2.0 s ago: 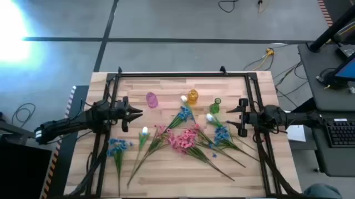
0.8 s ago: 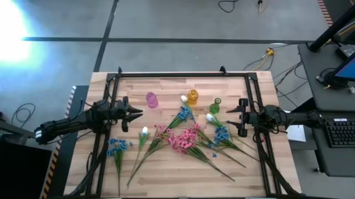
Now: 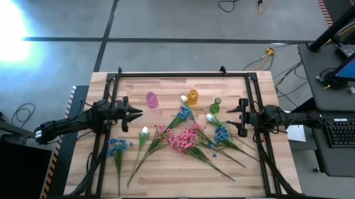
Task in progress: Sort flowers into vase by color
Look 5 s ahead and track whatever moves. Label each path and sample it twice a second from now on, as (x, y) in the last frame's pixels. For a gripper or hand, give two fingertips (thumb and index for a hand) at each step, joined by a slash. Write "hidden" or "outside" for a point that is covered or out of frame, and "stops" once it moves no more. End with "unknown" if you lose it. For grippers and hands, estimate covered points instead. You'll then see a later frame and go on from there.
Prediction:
robot's left gripper: (143, 112)/(143, 115) (143, 112)/(143, 115) (143, 112)/(143, 115) (143, 112)/(143, 115) (142, 108)/(141, 110) (142, 108)/(141, 109) (142, 131)/(143, 132) (147, 142)/(150, 144) (150, 145)/(156, 151) (150, 145)/(155, 150) (152, 147)/(153, 148)

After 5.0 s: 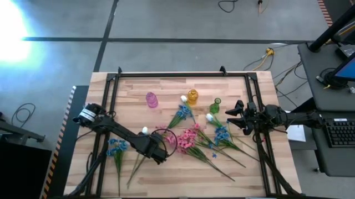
pink flower sprig: (154, 146) (151, 145) (165, 142) (199, 133) (188, 93) (182, 69) (182, 66) (183, 64) (183, 63) (183, 63) (187, 63)
human hand: outside outside outside outside outside outside outside (199, 11)/(202, 14) (151, 27)/(154, 30) (102, 42)/(106, 45) (64, 86)/(68, 90)
robot's left gripper: (152, 147)/(153, 148) (145, 147)/(145, 147) (161, 143)/(161, 143) (196, 124)/(196, 124) (196, 100)/(196, 101) (189, 69)/(189, 69) (189, 69)/(189, 69) (189, 67)/(189, 67) (186, 62)/(186, 62) (188, 66)/(188, 66) (195, 65)/(195, 65)
robot's right gripper: (226, 120)/(225, 114) (226, 120)/(225, 114) (226, 120)/(225, 114) (226, 120)/(225, 114) (226, 120)/(225, 114) (226, 116)/(225, 110) (228, 106)/(229, 100) stops

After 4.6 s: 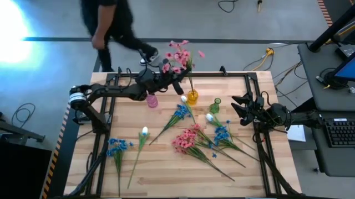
pink flower sprig: (183, 62) (188, 63) (194, 63) (195, 66) (192, 70) (191, 71) (193, 75) (198, 73) (198, 70) stops
human hand: (93, 45)/(97, 49) (57, 96)/(61, 100) (21, 146)/(26, 152) outside outside outside outside outside outside outside outside
robot's left gripper: (190, 67)/(190, 67) (197, 67)/(197, 67) (199, 68)/(199, 68) (198, 71)/(198, 71) (196, 74)/(196, 74) (195, 75)/(196, 76) (194, 77)/(196, 83) (187, 83)/(190, 92) (175, 100)/(179, 108) (165, 117)/(169, 125) (151, 128)/(157, 136)
robot's right gripper: (229, 104)/(230, 98) (229, 104)/(230, 98) (229, 105)/(230, 99) (229, 105)/(230, 99) (229, 105)/(230, 99) (229, 105)/(230, 99) (229, 105)/(230, 99) (228, 105)/(229, 99) (226, 106)/(227, 100) (223, 106)/(225, 101) (220, 107)/(222, 102)

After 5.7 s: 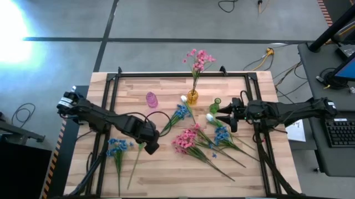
white tulip: (140, 149) (140, 149) (140, 149) (139, 149) (138, 149) (138, 148) (145, 142) (157, 115) (162, 87) (156, 75) (142, 72)
robot's left gripper: (144, 139)/(151, 146) (138, 145)/(146, 151) (137, 146)/(145, 152) (138, 142)/(143, 146) (140, 143)/(141, 144) (140, 143)/(140, 143) (149, 137)/(149, 137) (161, 116)/(161, 116) (164, 80)/(164, 80) (159, 77)/(159, 77) (143, 72)/(143, 72)
robot's right gripper: (216, 116)/(217, 111) (217, 117)/(218, 112) (217, 118)/(218, 112) (219, 123)/(219, 118) (219, 126)/(219, 121) (219, 127)/(220, 122) (219, 127)/(219, 121) (217, 125)/(216, 119) (215, 117)/(216, 111) stops

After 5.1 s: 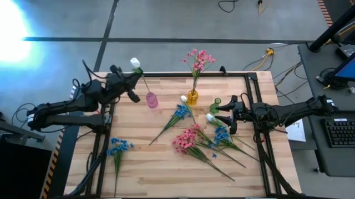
white tulip: (139, 71) (142, 70) (144, 69) (144, 68) (144, 69) (144, 70) (148, 78) (152, 79) stops
robot's left gripper: (142, 72)/(142, 72) (142, 71)/(142, 71) (145, 71)/(145, 71) (146, 71)/(146, 71) (146, 70)/(146, 70) (146, 72)/(147, 73) (145, 74)/(149, 77) (143, 78)/(148, 81) (150, 98)/(153, 103) (149, 109)/(152, 113) (148, 110)/(151, 115)
robot's right gripper: (215, 115)/(216, 108) (215, 115)/(216, 108) (215, 115)/(216, 108) (215, 115)/(216, 108) (215, 115)/(216, 109) (215, 115)/(216, 109) (215, 115)/(216, 109) (215, 115)/(216, 109) (215, 115)/(215, 109) (213, 119)/(215, 113) (217, 128)/(219, 123)

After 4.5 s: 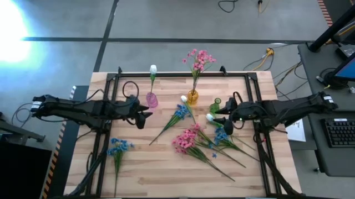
robot's right gripper: (213, 119)/(215, 113) (217, 128)/(219, 123) (223, 131)/(226, 127) (228, 131)/(232, 126) (230, 135)/(234, 129) (237, 148)/(240, 140) (234, 153)/(237, 145) (234, 152)/(236, 144) (234, 149)/(235, 146) (235, 149)/(235, 148) (237, 147)/(237, 147)

